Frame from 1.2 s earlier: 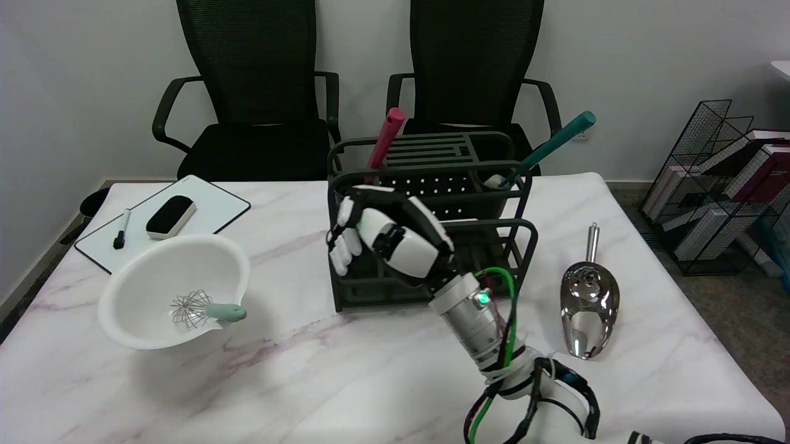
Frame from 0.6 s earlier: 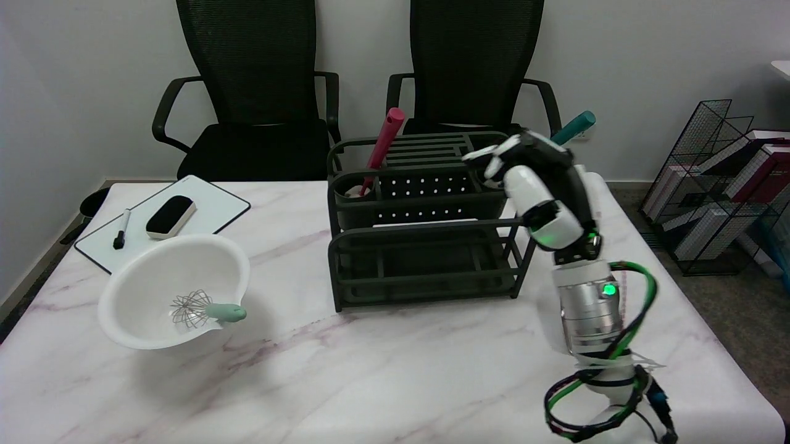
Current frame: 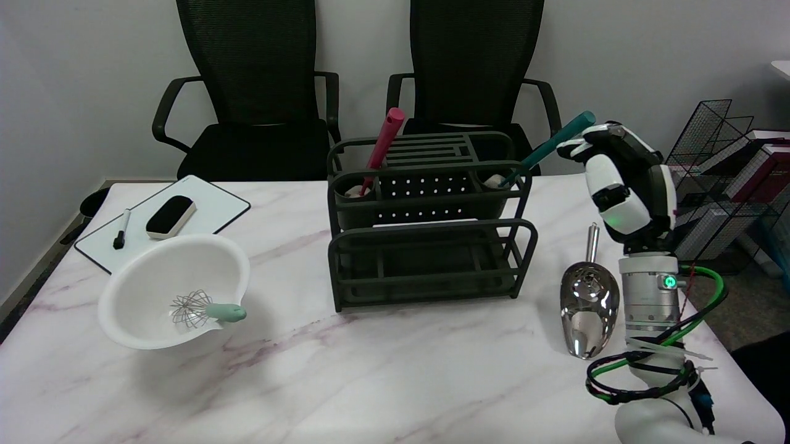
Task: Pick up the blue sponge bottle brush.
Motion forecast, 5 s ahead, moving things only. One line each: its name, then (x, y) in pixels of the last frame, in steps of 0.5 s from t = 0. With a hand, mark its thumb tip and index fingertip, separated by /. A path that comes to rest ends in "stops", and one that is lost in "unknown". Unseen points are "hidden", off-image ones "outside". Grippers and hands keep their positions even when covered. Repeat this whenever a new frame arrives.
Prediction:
blue sponge bottle brush: (538, 153) (538, 153) (538, 153) (538, 153) (537, 152) (536, 152) (530, 150) (523, 147) (519, 147) (516, 147) (509, 142)
black and white robot hand: (573, 153)/(559, 149) (600, 175)/(583, 156) (585, 171)/(582, 150) (573, 148)/(571, 134) (558, 132)/(549, 122) (542, 116)/(527, 110) (532, 110)/(514, 110) (523, 106)/(504, 115) (518, 99)/(506, 119) (514, 92)/(512, 123) (506, 82)/(511, 122)

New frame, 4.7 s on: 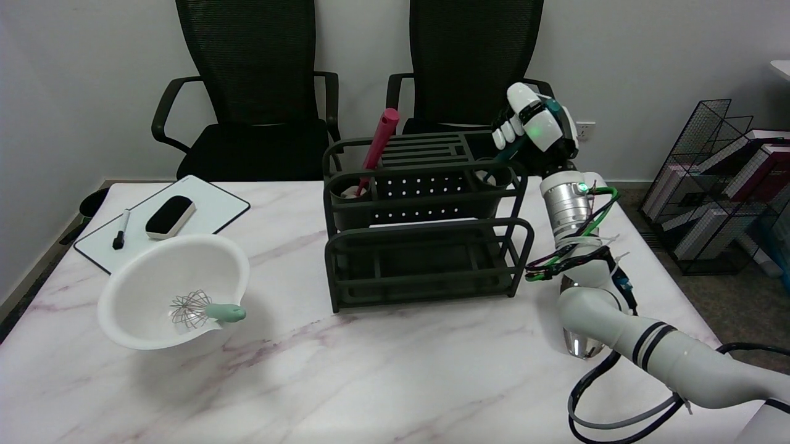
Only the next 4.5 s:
blue sponge bottle brush: (515, 147) (505, 138) (506, 142) (511, 139) (510, 131) (507, 123) (512, 106) (513, 85) (511, 64) (497, 76)
black and white robot hand: (512, 89)/(515, 125) (500, 76)/(509, 120) (502, 77)/(513, 121) (507, 75)/(521, 121) (509, 62)/(521, 109) (507, 47)/(520, 96) (517, 23)/(528, 78) (527, 4)/(534, 53) (530, 0)/(543, 26) (517, 0)/(530, 47)

